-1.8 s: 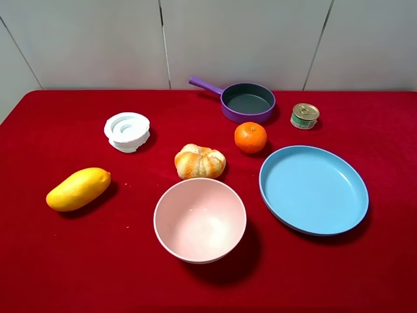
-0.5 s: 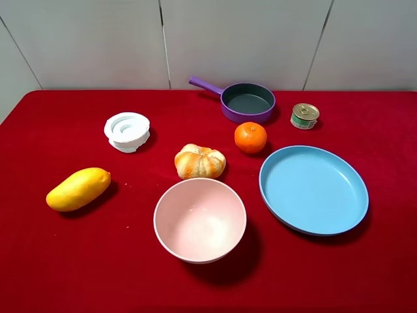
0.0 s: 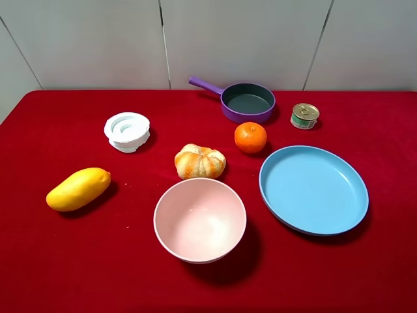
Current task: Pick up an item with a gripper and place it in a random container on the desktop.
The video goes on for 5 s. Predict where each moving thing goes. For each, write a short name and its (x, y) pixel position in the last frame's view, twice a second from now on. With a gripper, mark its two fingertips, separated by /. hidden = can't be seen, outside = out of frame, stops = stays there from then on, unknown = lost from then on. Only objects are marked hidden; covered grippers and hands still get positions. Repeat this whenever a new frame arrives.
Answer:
black robot gripper: outside outside outside outside outside (41, 187)/(16, 163) (63, 198)/(42, 173) (78, 203)/(59, 178) (87, 204)/(67, 177) (91, 204)/(70, 177) (91, 202)/(70, 177)

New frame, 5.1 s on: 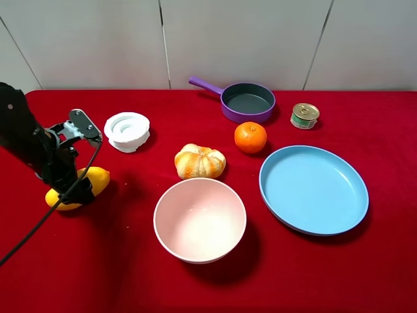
yellow mango: (78, 188) (76, 186) (76, 185) (73, 183) (76, 168) (103, 129) (141, 106) (197, 108) (254, 110) (284, 129) (310, 150)
black robot gripper: (91, 202)/(70, 177) (89, 199)/(71, 177) (88, 198)/(72, 177) (85, 195)/(69, 174) (88, 182)/(73, 160) (114, 144)/(99, 122) (151, 122)/(138, 100) (204, 125)/(195, 102) (258, 128)/(252, 104) (283, 150)/(282, 123) (302, 175)/(307, 146)

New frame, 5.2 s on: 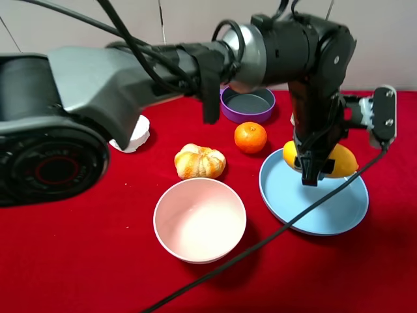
yellow mango: (321, 159) (317, 171) (315, 177) (314, 180) (313, 185) (315, 187) (316, 190) stops
black robot gripper: (309, 185)/(317, 155) (305, 196)/(314, 166) (302, 203)/(311, 172) (303, 203)/(312, 171) (302, 201)/(312, 167) (301, 198)/(312, 164) (300, 194)/(311, 161) (295, 171)/(305, 139) (283, 113)/(291, 85) (236, 103)/(237, 74) (130, 142)/(121, 111)

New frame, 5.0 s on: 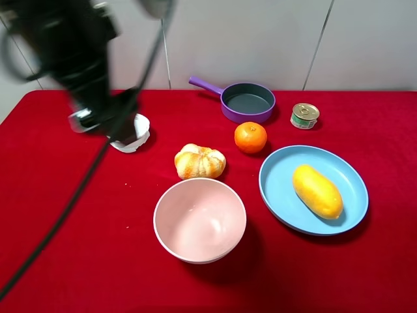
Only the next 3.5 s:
black robot gripper: (130, 142)/(121, 111) (37, 216)/(29, 199) (3, 265)/(0, 259) (3, 287)/(0, 282) outside outside outside outside

